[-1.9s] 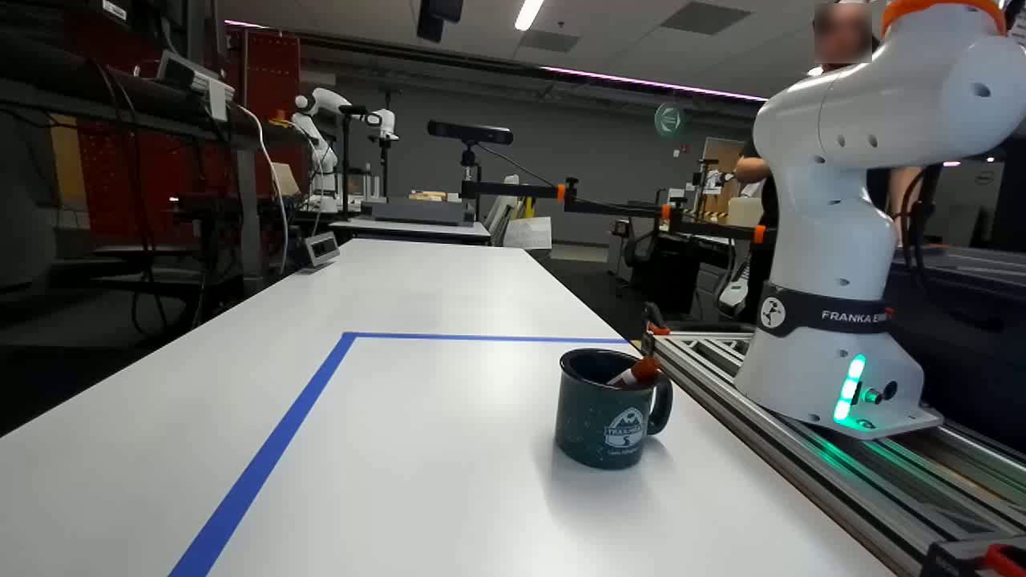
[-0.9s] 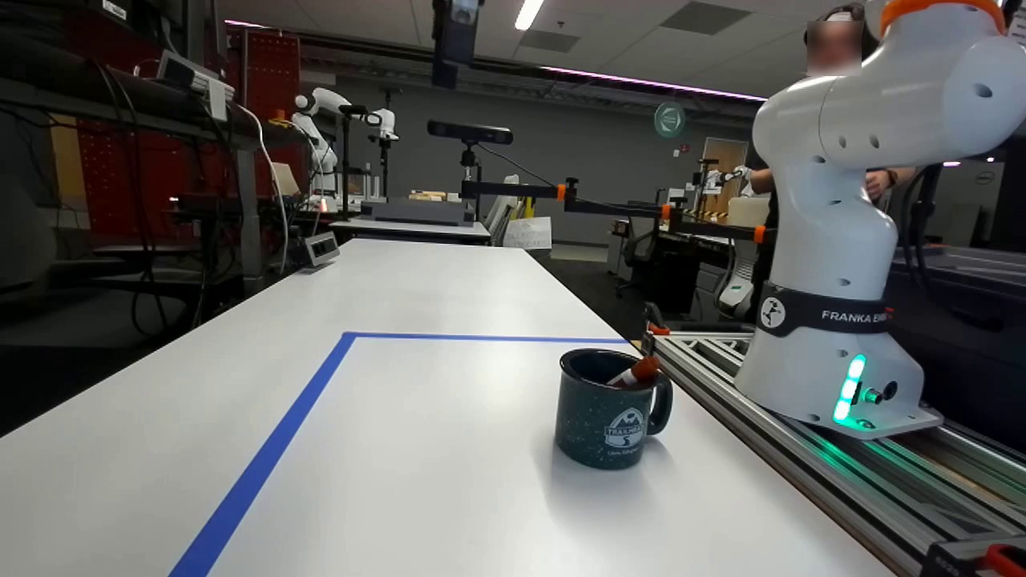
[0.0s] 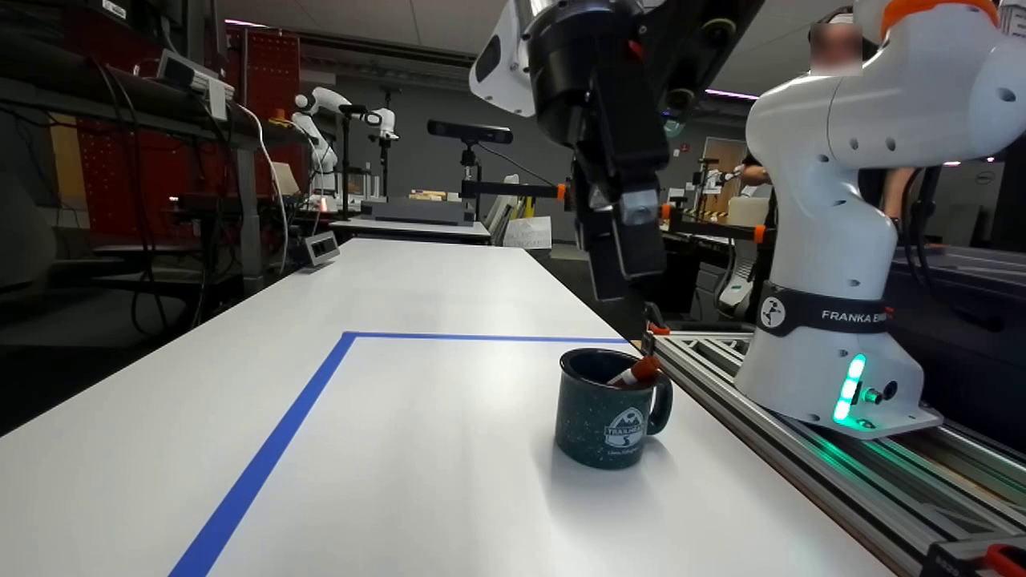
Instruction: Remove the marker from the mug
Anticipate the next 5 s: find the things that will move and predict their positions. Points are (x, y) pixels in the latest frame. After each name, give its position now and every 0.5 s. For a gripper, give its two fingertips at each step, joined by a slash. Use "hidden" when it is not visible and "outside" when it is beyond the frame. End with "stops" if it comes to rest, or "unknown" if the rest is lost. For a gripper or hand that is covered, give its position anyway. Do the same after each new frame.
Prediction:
gripper: (611, 300)/(646, 279) (673, 294)/(711, 265) (725, 263)/(759, 234) (689, 245)/(700, 225) (690, 245)/(701, 225) (684, 257)/(684, 245) (639, 284)/(614, 287) (632, 334)/(605, 353) (642, 352)/(618, 378) (646, 357)/(623, 385) (637, 360)/(615, 385)

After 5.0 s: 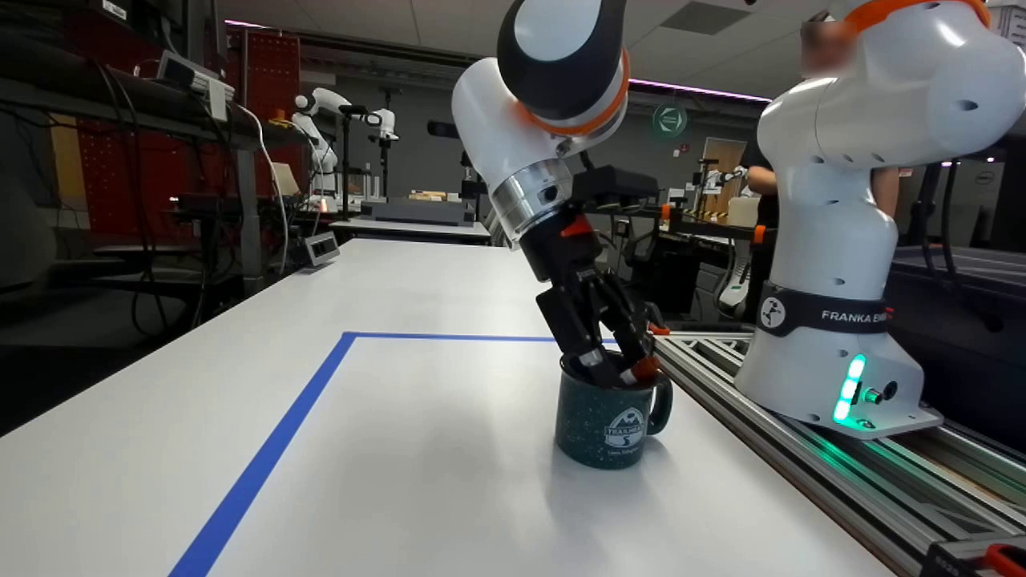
brown and white marker: (616, 388) (617, 386) (617, 385) (611, 377) stops
gripper: (637, 360)/(615, 385) (641, 368)/(622, 391) (642, 368)/(623, 392) (642, 376)/(631, 390) (642, 363)/(637, 369) (643, 328)/(641, 330) (645, 304)/(639, 310) (643, 287)/(617, 305) (641, 285)/(607, 308) (627, 302)/(590, 325) (621, 312)/(586, 333)

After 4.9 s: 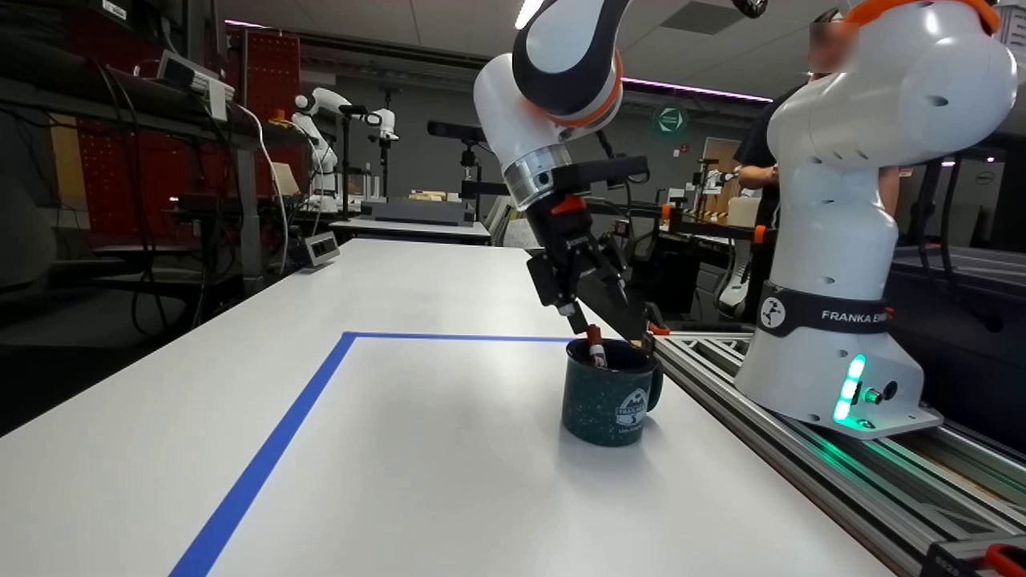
brown and white marker: (606, 370) (606, 370) (608, 370) (610, 370) (617, 371) (621, 359) (623, 337) (621, 314) (607, 290) (589, 281) (563, 301)
gripper: (622, 310)/(586, 332) (619, 317)/(588, 336) (616, 322)/(594, 337) (613, 327)/(599, 336) (609, 330)/(602, 334) (603, 327)/(599, 329) (596, 306)/(592, 308) (606, 262)/(602, 263) (601, 232)/(596, 230) (588, 242)/(582, 240) (567, 264)/(561, 262)

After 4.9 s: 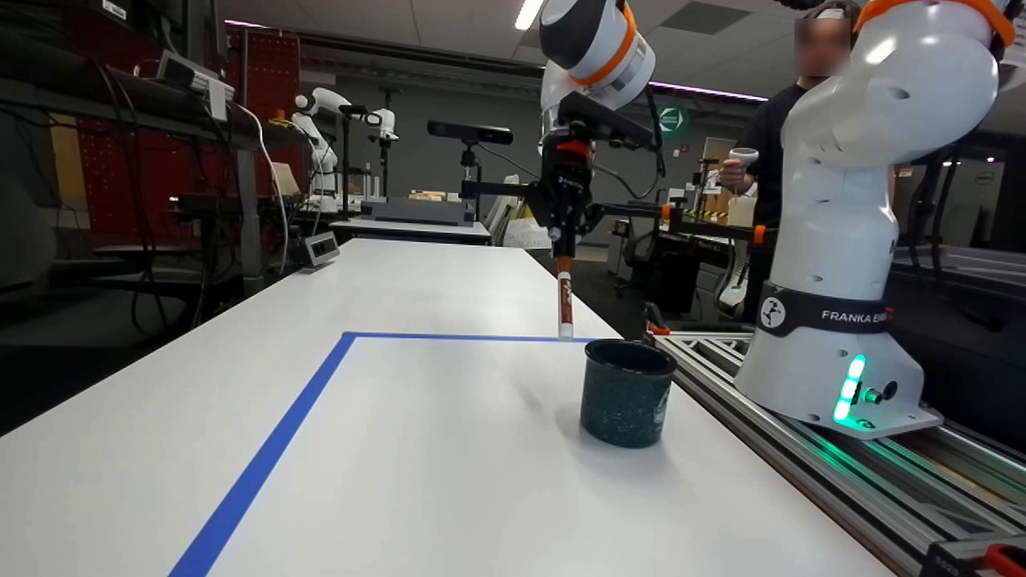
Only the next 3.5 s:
brown and white marker: (566, 298) (544, 319) (524, 340) (513, 354) (510, 363) (510, 373) stops
gripper: (569, 261)/(563, 259) (547, 280)/(542, 279) (527, 302)/(522, 302) (508, 319)/(503, 319) (499, 329)/(493, 329) (502, 339)/(488, 341) (515, 315)/(474, 320) (523, 274)/(483, 278)

